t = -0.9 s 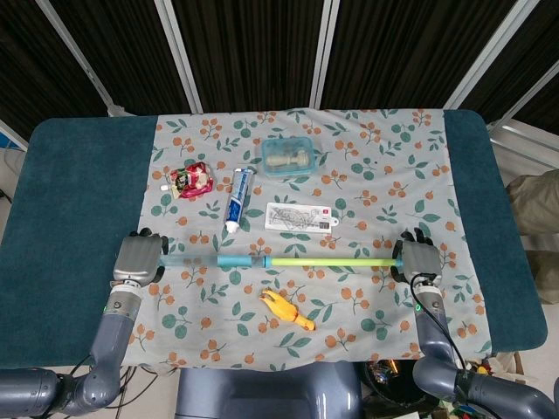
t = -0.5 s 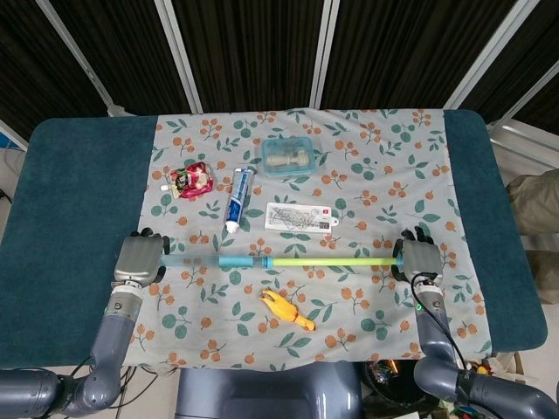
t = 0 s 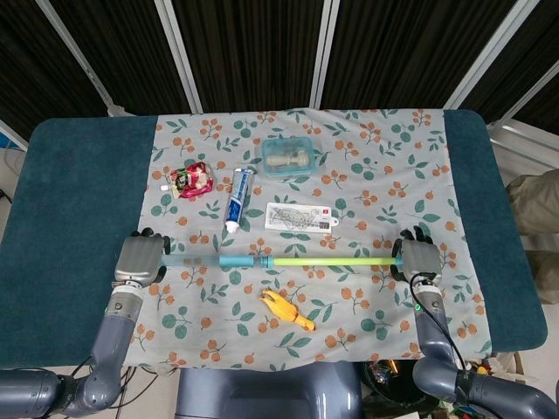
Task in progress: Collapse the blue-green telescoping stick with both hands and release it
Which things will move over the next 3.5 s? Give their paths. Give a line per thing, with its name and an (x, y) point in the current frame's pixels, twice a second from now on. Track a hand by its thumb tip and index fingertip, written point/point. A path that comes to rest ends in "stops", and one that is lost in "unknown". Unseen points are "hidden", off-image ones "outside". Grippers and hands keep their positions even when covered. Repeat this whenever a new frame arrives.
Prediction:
left robot hand: (164, 267)/(168, 252) (170, 266)/(174, 251) (178, 265)/(182, 250) (194, 268)/(199, 253) (208, 269)/(212, 254) (216, 271)/(220, 253) (210, 274)/(216, 244) (186, 272)/(192, 228)
right robot hand: (392, 266)/(394, 255) (382, 265)/(383, 254) (370, 265)/(369, 254) (354, 268)/(355, 257) (346, 270)/(345, 259) (341, 271)/(340, 260) (348, 272)/(346, 252) (365, 275)/(362, 225)

